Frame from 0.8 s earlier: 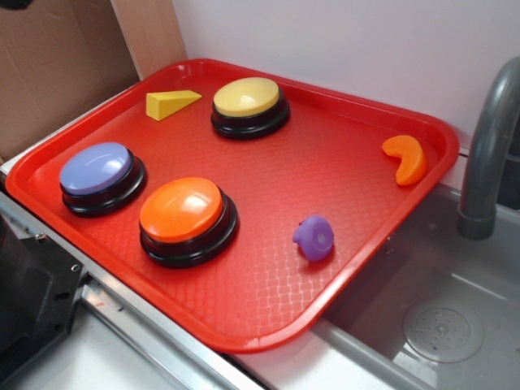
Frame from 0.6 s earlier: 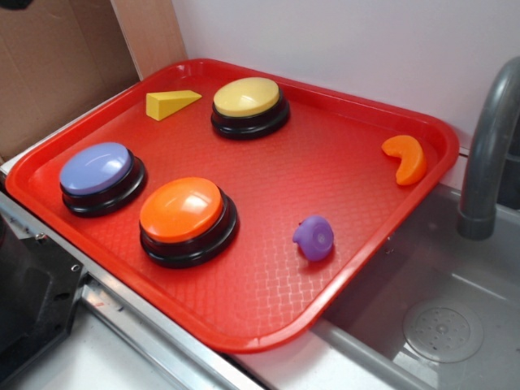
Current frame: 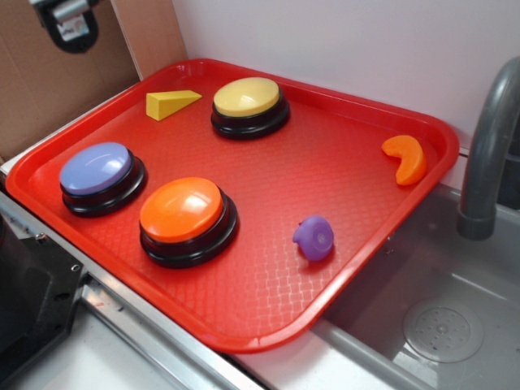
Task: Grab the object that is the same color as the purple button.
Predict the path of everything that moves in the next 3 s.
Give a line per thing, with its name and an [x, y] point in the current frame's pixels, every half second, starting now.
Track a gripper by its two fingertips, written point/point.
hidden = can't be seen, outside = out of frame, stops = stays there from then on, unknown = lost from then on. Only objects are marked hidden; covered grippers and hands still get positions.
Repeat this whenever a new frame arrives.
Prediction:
purple rubber duck: [314, 238] [314, 238] [314, 238] [315, 238] [298, 203] [277, 160] [265, 134]
robot's right gripper: [70, 7]/[93, 35] [229, 91]/[218, 137] [307, 161]/[275, 209] [330, 215]/[292, 260] [347, 230]/[315, 265] [321, 203]/[295, 236] [237, 83]/[237, 113]

